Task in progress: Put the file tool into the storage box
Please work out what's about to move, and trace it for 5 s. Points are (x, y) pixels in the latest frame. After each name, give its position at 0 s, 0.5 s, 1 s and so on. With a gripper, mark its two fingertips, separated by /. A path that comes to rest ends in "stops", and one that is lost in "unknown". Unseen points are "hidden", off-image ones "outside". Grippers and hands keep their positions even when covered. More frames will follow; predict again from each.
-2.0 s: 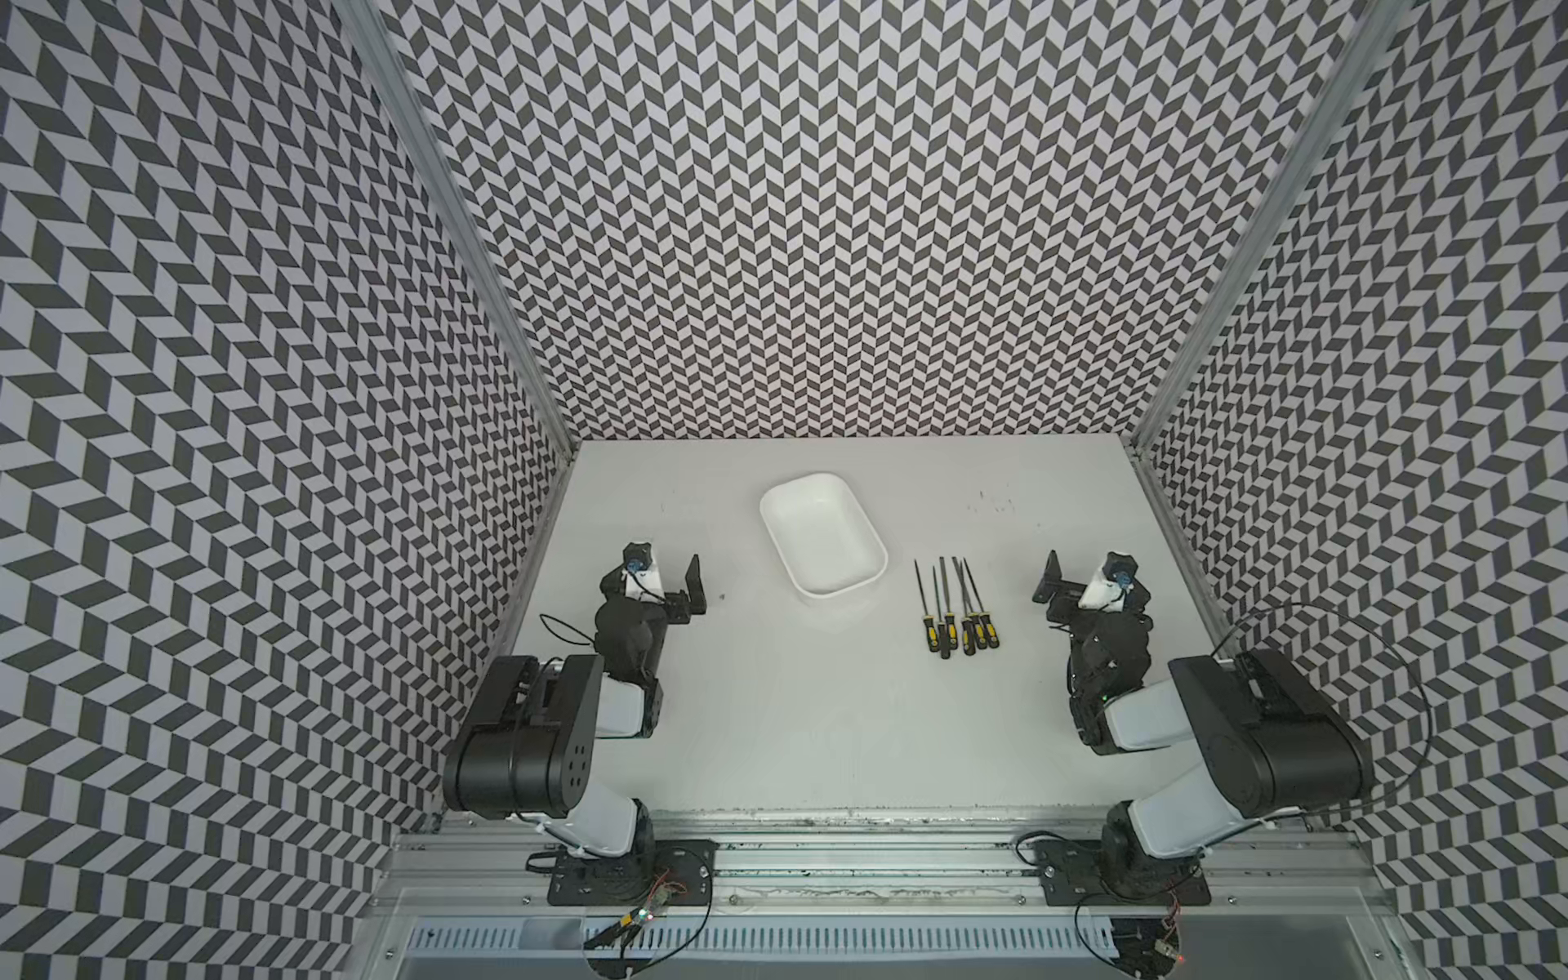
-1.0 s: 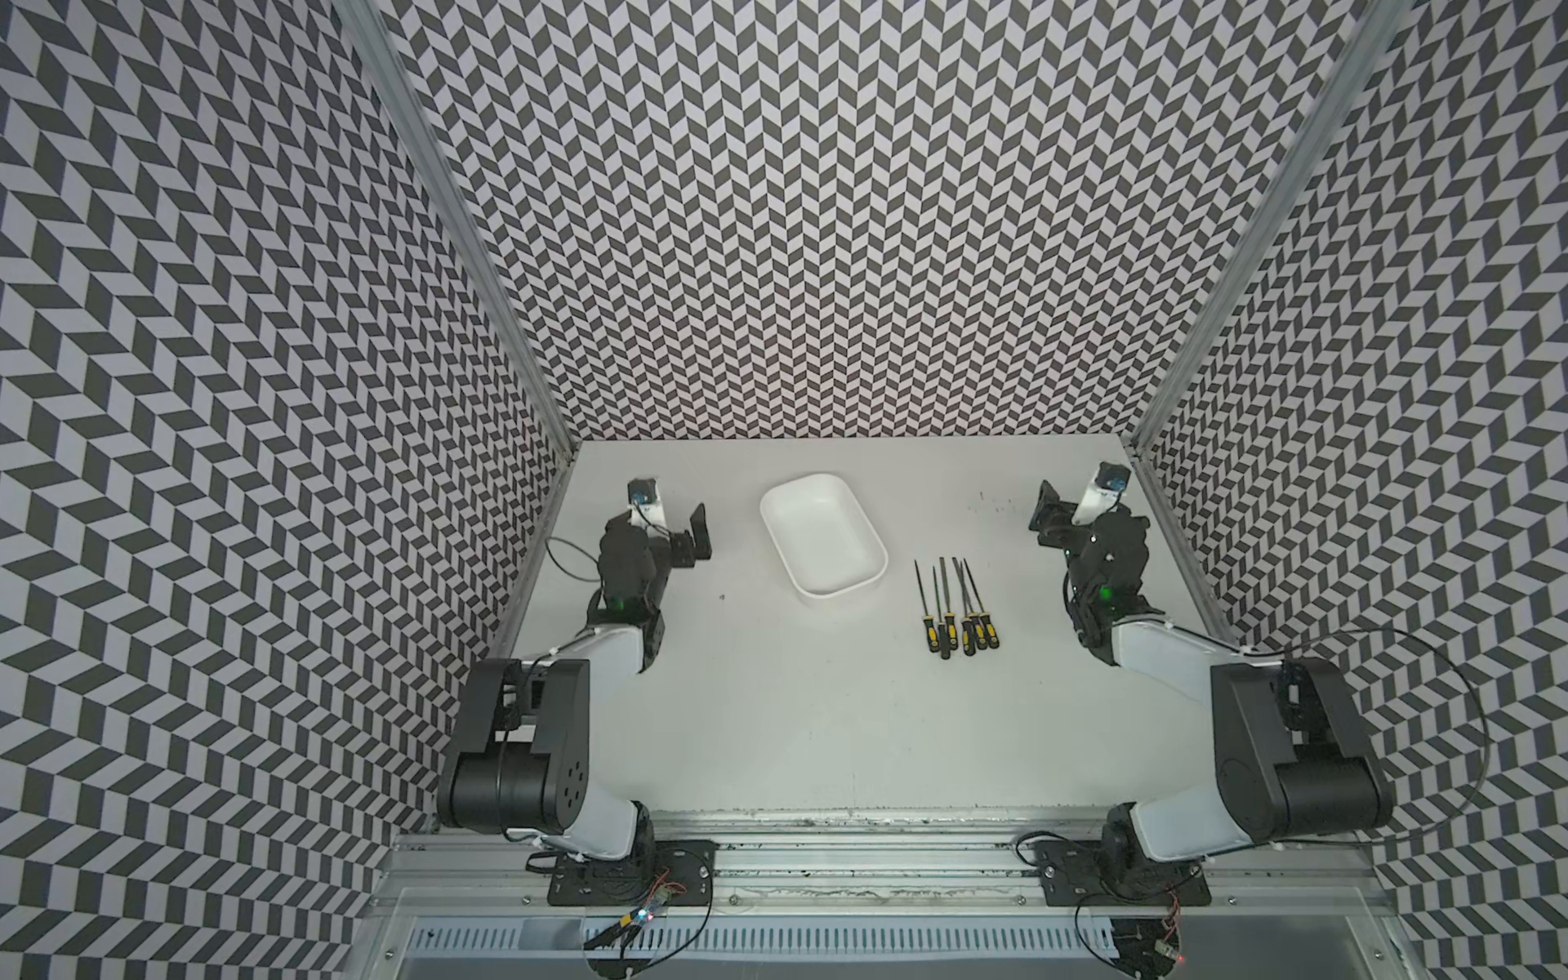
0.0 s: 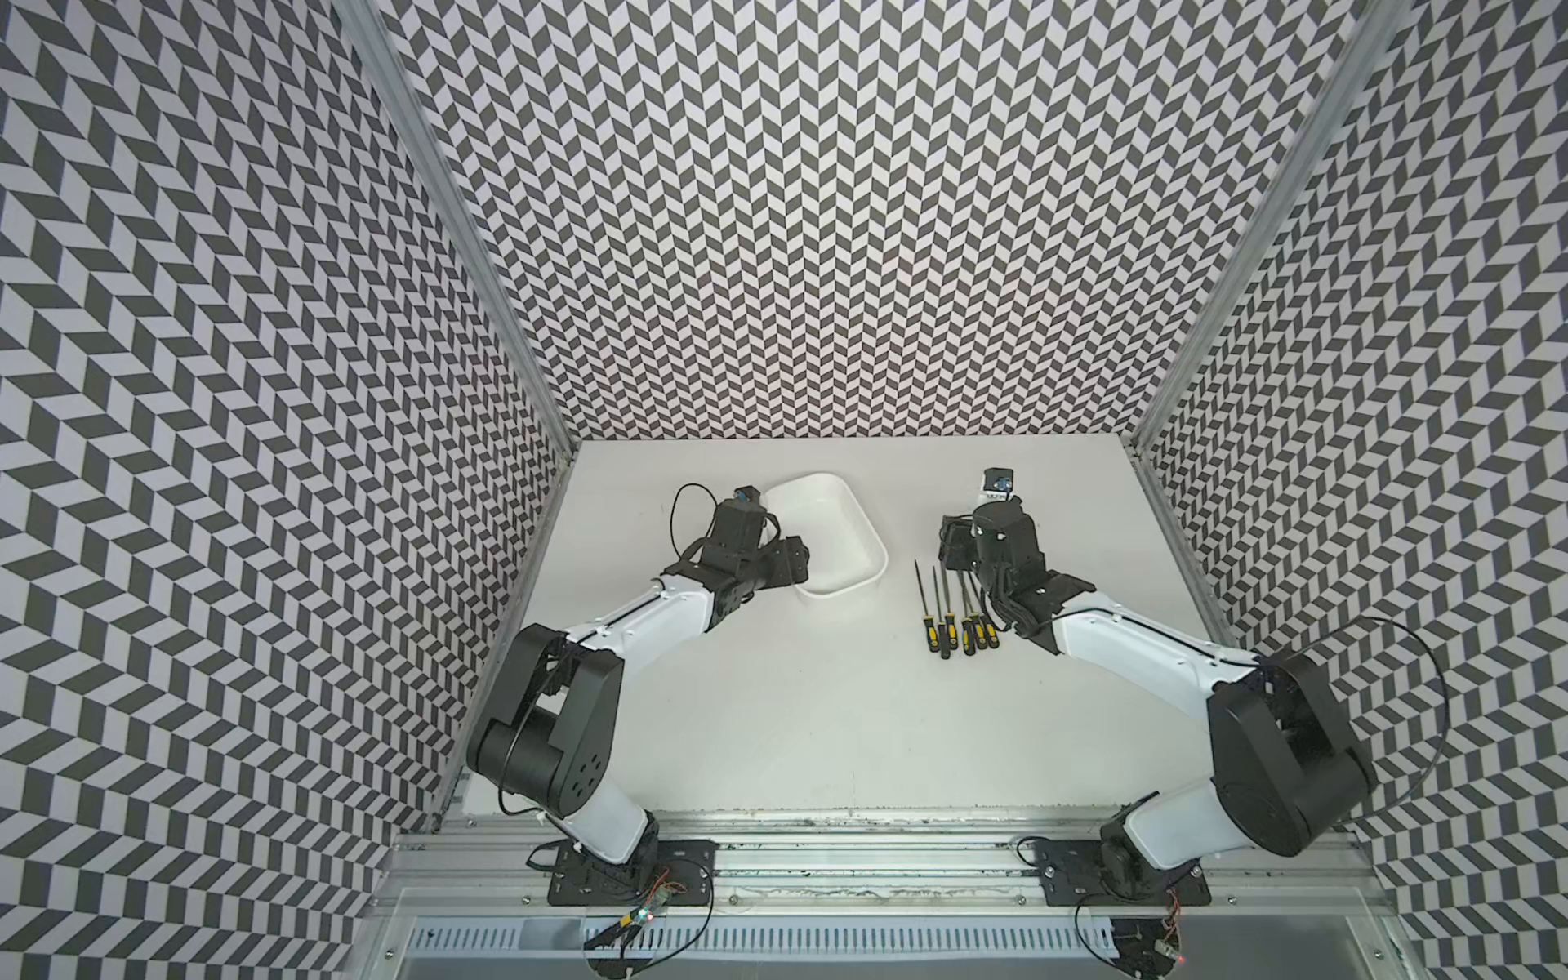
white storage box: (823, 534) (823, 534) (831, 537) (830, 556) (829, 575) (827, 592) (822, 598) stops
file with black and yellow handle: (924, 608) (924, 608) (924, 608) (924, 608) (924, 608) (924, 608) (924, 608) (924, 608) (921, 607) (918, 606) (897, 578)
robot's left gripper: (762, 560)/(806, 553) (763, 585)/(806, 578) (779, 566)/(803, 567) (783, 577)/(786, 578) (775, 597)/(779, 598) (759, 640)/(785, 642) (760, 597)/(819, 600) (692, 549)/(752, 536) (683, 558)/(742, 543) (685, 563)/(743, 547) (714, 559)/(768, 546)
robot's right gripper: (945, 518)/(984, 521) (950, 520)/(988, 523) (951, 528)/(989, 531) (953, 529)/(992, 531) (955, 533)/(993, 536) (948, 575)/(981, 580) (930, 585)/(961, 588) (899, 602)/(927, 601) (910, 617)/(938, 614) (920, 616)/(923, 616) (895, 591)/(901, 590)

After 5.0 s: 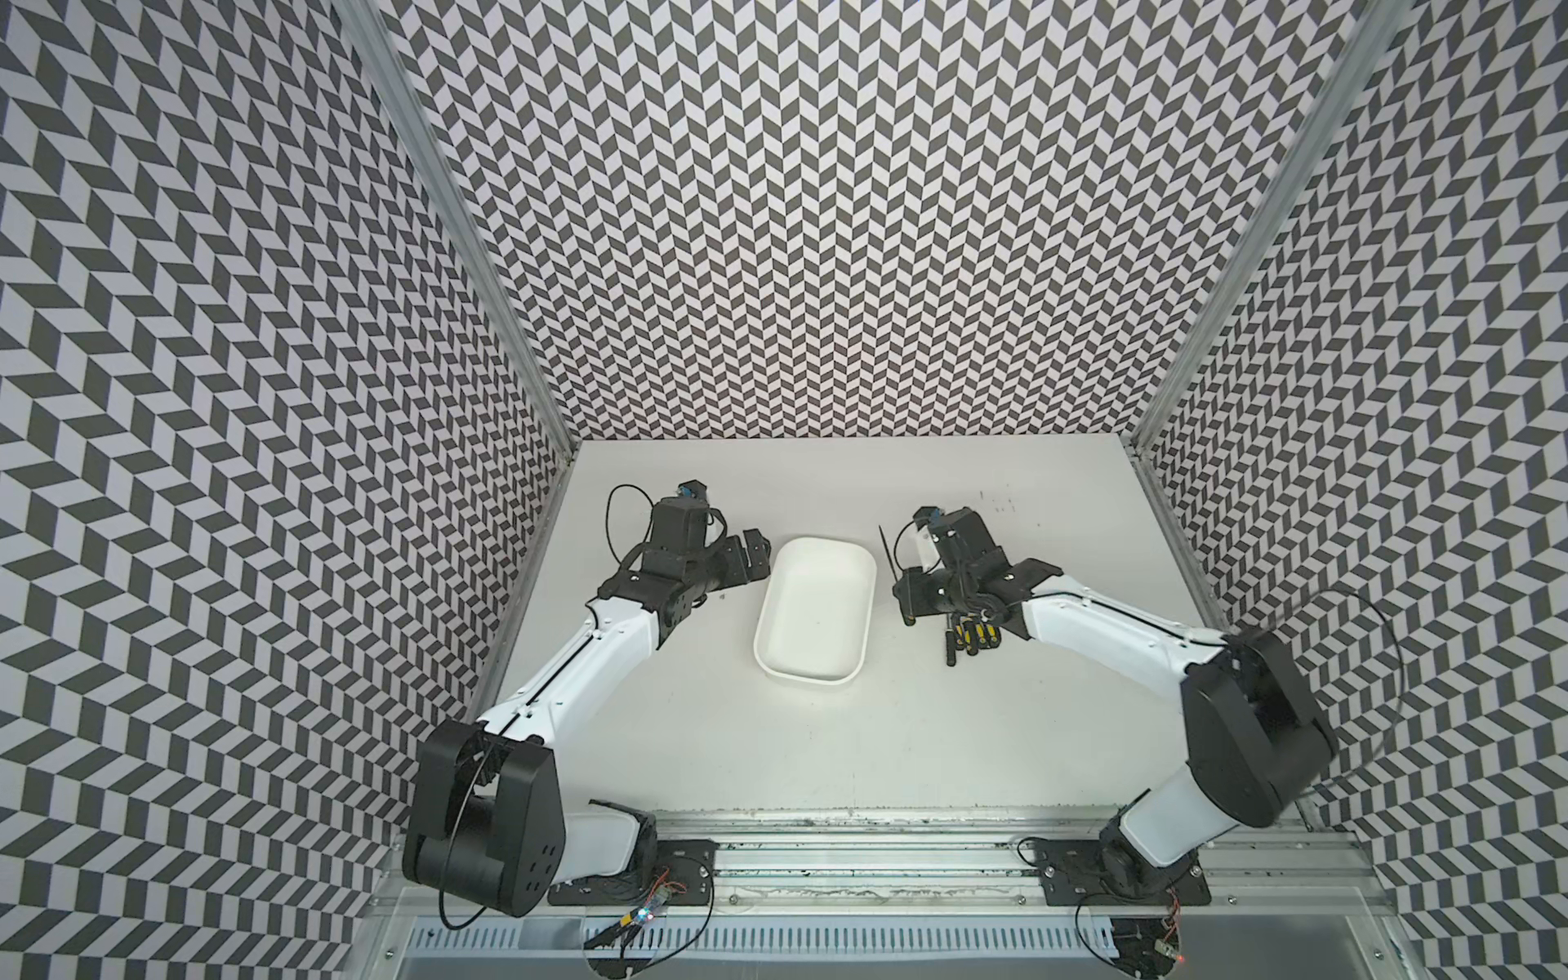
file with black and yellow handle: (897, 578) (856, 562) (842, 552) (840, 554) (834, 560) (828, 600) (837, 622) (848, 628) stops
robot's left gripper: (714, 559)/(768, 546) (785, 548)/(833, 542) (806, 556)/(848, 550) (825, 549)/(851, 544) (851, 549)/(852, 548) (828, 594)/(830, 594) (846, 622)/(848, 622) (846, 612)/(861, 612) (826, 558)/(847, 556) (805, 564)/(827, 561) (805, 565)/(828, 561)
robot's right gripper: (895, 591)/(901, 590) (857, 583)/(861, 582) (845, 566)/(849, 565) (843, 568)/(847, 567) (843, 573)/(852, 571) (872, 537)/(900, 531) (889, 535)/(916, 533) (903, 543)/(931, 544) (932, 616)/(957, 619) (924, 630)/(948, 631) (923, 632)/(947, 633)

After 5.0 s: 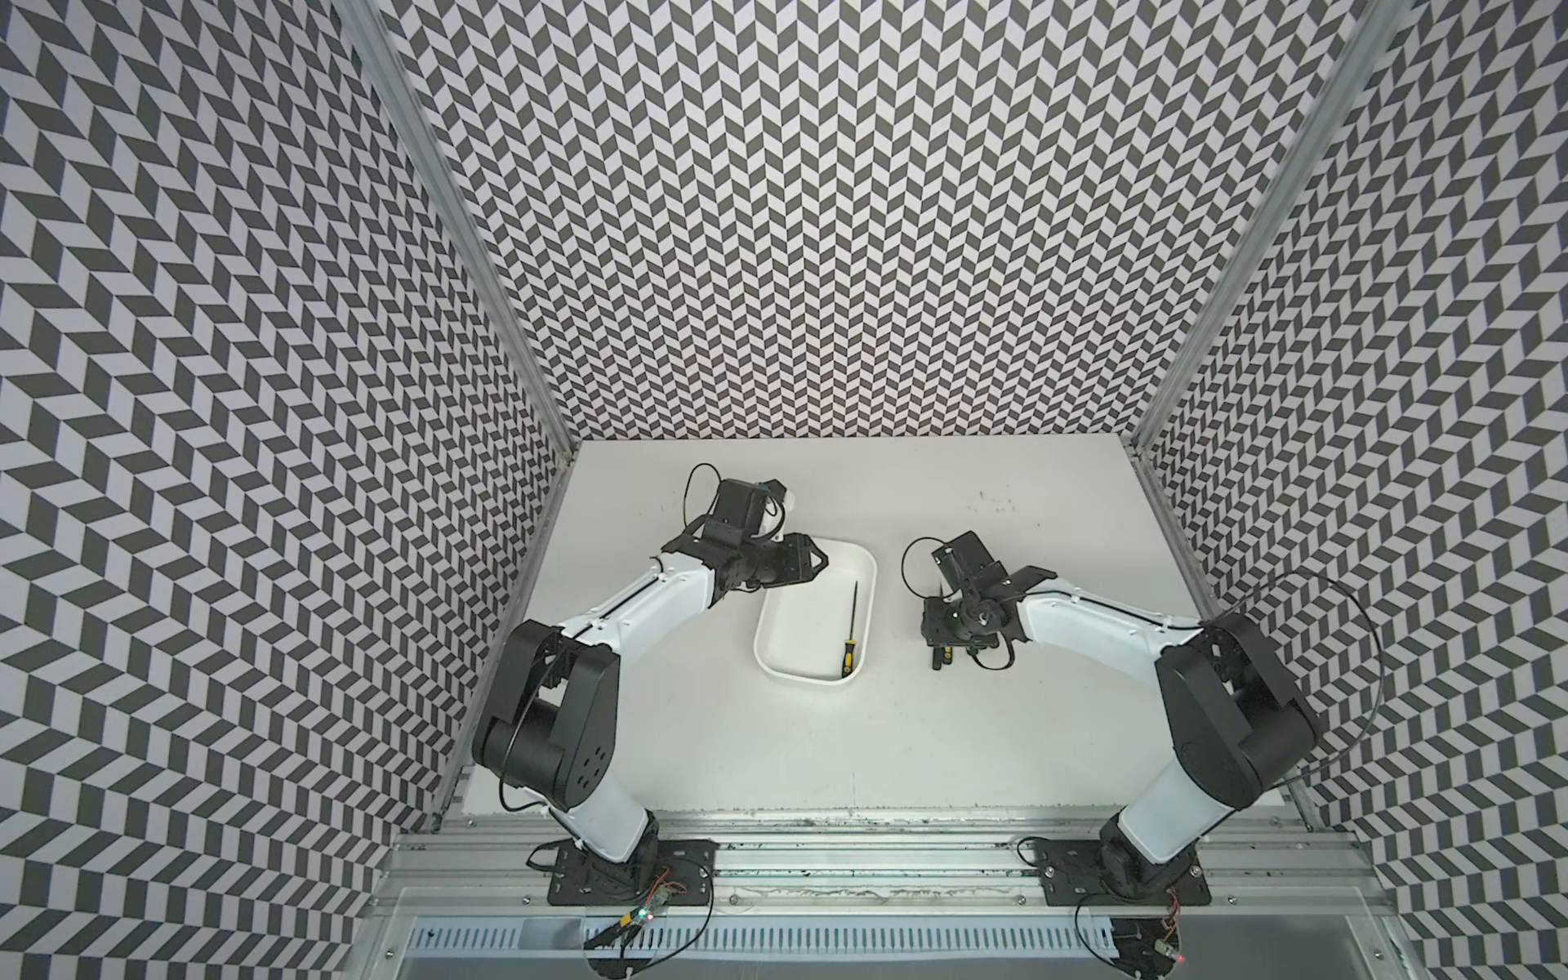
file with black and yellow handle: (983, 605) (983, 605) (983, 605) (982, 605) (978, 604) (973, 603) (943, 554) (901, 557) (872, 559) (865, 561) (845, 576)
robot's left gripper: (805, 565)/(828, 561) (806, 567)/(828, 563) (806, 573)/(828, 569) (805, 576)/(828, 571) (801, 570)/(824, 566) (800, 570)/(824, 565) (819, 558)/(840, 551) (852, 535)/(869, 529) (861, 536)/(878, 530) (868, 530)/(872, 529) (853, 546)/(855, 546)
robot's right gripper: (923, 630)/(947, 630) (974, 589)/(998, 594) (973, 601)/(995, 605) (977, 597)/(995, 601) (979, 596)/(981, 596) (971, 595)/(972, 595) (934, 542)/(935, 542) (890, 543)/(891, 544) (862, 547)/(863, 547) (860, 549)/(860, 549) (875, 533)/(888, 535)

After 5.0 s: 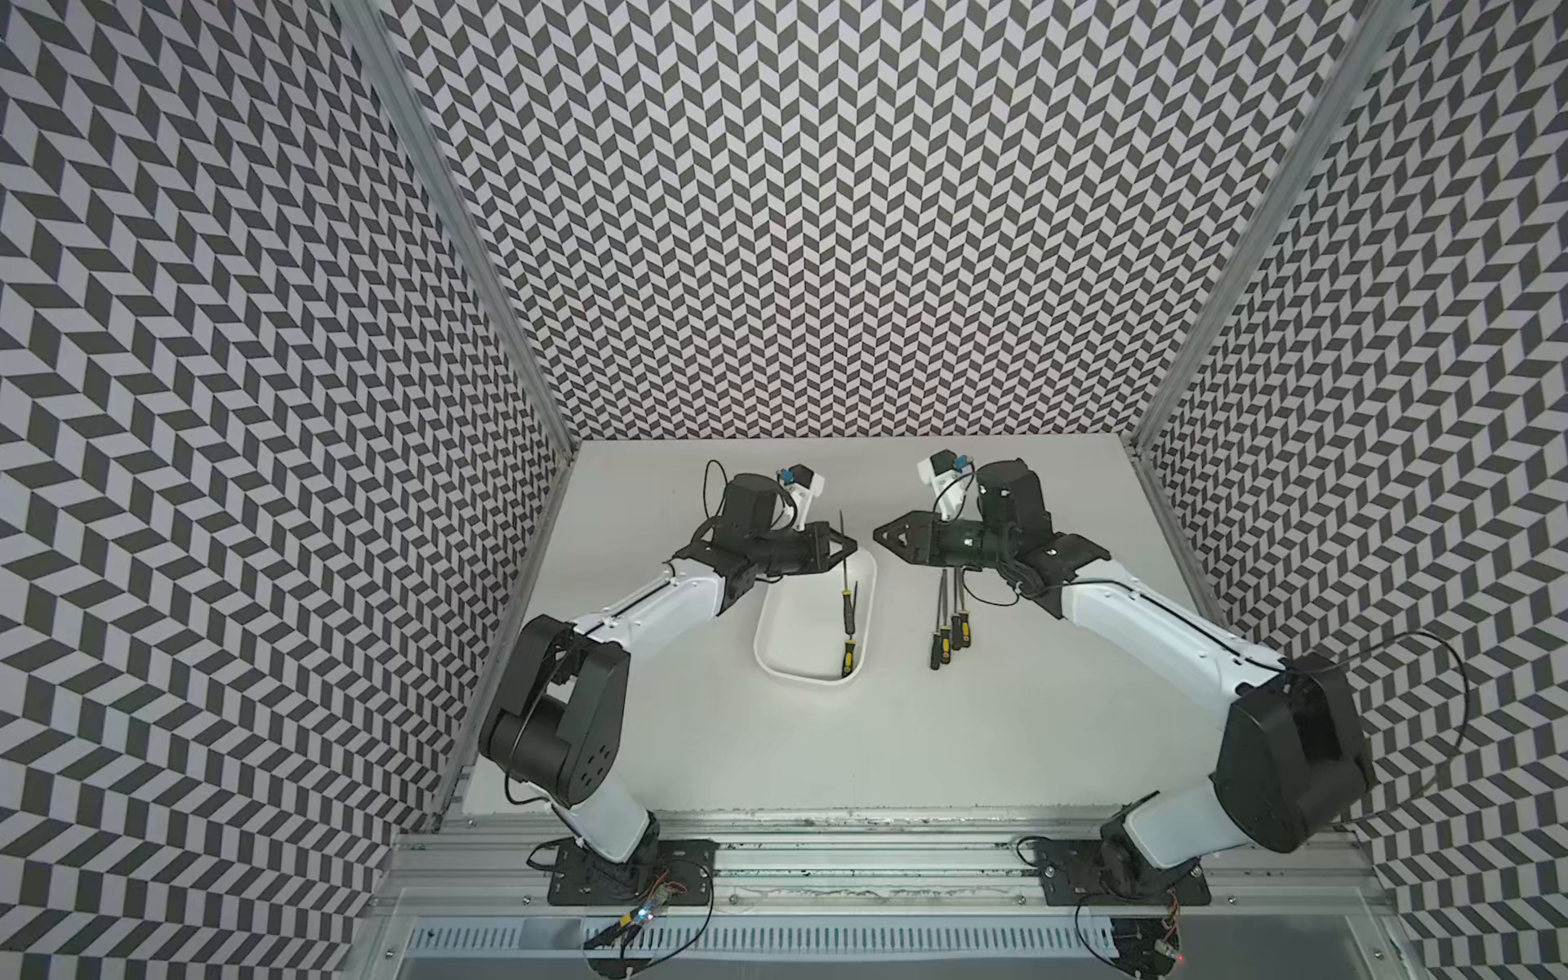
file with black and yellow handle: (845, 576) (841, 593) (843, 593) (843, 593) (843, 593) (843, 593) (843, 593) (843, 592) (840, 576) (828, 610) (828, 620)
robot's left gripper: (853, 546)/(855, 546) (834, 567)/(839, 567) (839, 588)/(845, 589) (826, 578)/(848, 579) (793, 546)/(822, 546) (771, 528)/(802, 524) (765, 527)/(796, 523) (763, 530)/(794, 526) stops
robot's right gripper: (875, 533)/(888, 535) (889, 527)/(902, 530) (892, 534)/(904, 536) (892, 537)/(903, 540) (857, 575)/(868, 576) (827, 564)/(843, 561) (831, 576)/(846, 573) (836, 582)/(839, 581) (832, 567)/(835, 566) (822, 598)/(824, 599) (822, 608)/(825, 609)

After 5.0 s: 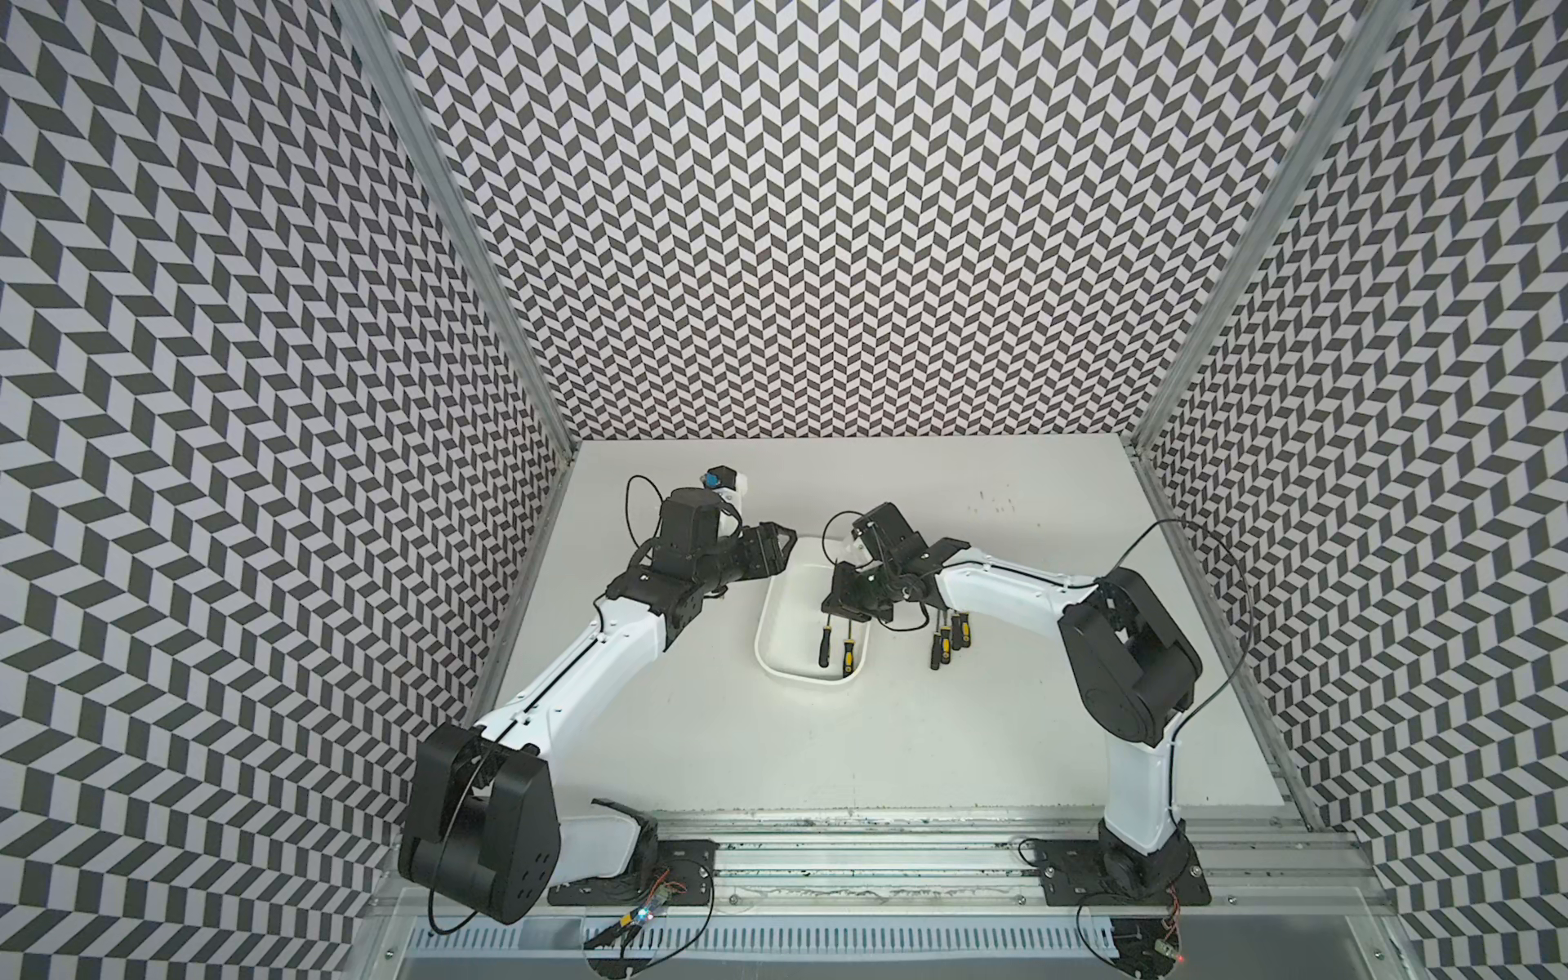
file with black and yellow handle: (963, 605) (963, 605) (963, 605) (963, 605) (962, 602) (950, 561) (870, 556) (840, 556) (833, 552) (813, 586) (802, 621)
robot's left gripper: (763, 541)/(795, 536) (763, 541)/(795, 536) (765, 543)/(797, 538) (768, 543)/(800, 538) (766, 542)/(800, 537) (777, 526)/(810, 521) (803, 516)/(833, 513) (822, 532)/(853, 529) (841, 528)/(842, 528) (815, 560)/(815, 560) (813, 602)/(814, 602)
robot's right gripper: (822, 608)/(825, 609) (821, 592)/(832, 596) (928, 560)/(943, 565) (959, 609)/(972, 612) (964, 613)/(973, 615) (944, 556)/(953, 559) (867, 569)/(872, 571) (839, 567)/(843, 569) (833, 565)/(837, 566) (863, 539)/(874, 543) (876, 547)/(886, 551)

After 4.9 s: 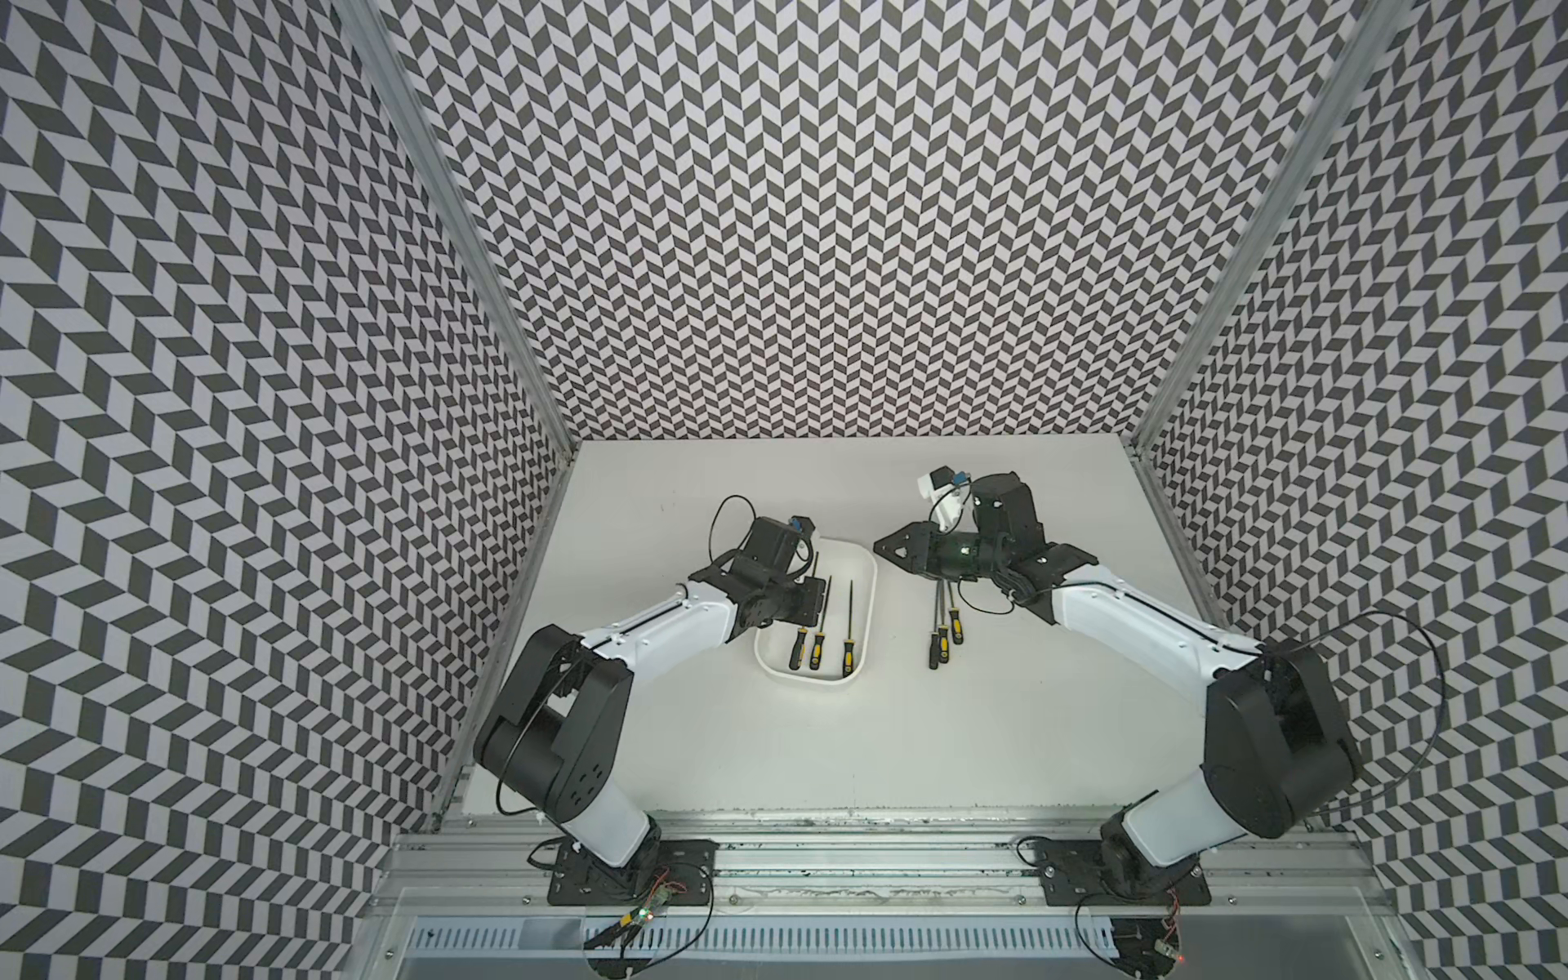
file with black and yellow handle: (951, 603) (951, 603) (951, 603) (947, 603) (946, 603) (946, 603) (958, 603) (933, 590) (878, 556) (836, 562) (808, 563)
robot's left gripper: (816, 599)/(817, 599) (806, 616)/(815, 618) (807, 568)/(827, 569) (801, 553)/(821, 554) (799, 553)/(819, 554) (798, 554)/(818, 554) (790, 553)/(811, 553) (791, 551)/(812, 550) (813, 541)/(834, 540) (828, 543)/(842, 543) (811, 550)/(813, 550)
robot's right gripper: (875, 546)/(885, 550) (886, 541)/(896, 545) (937, 585)/(951, 590) (960, 613)/(974, 617) (951, 611)/(969, 616) (939, 618)/(957, 622) (956, 610)/(972, 613) (939, 613)/(947, 614) (862, 572)/(867, 573) (831, 574)/(835, 574) (829, 577)/(843, 578)

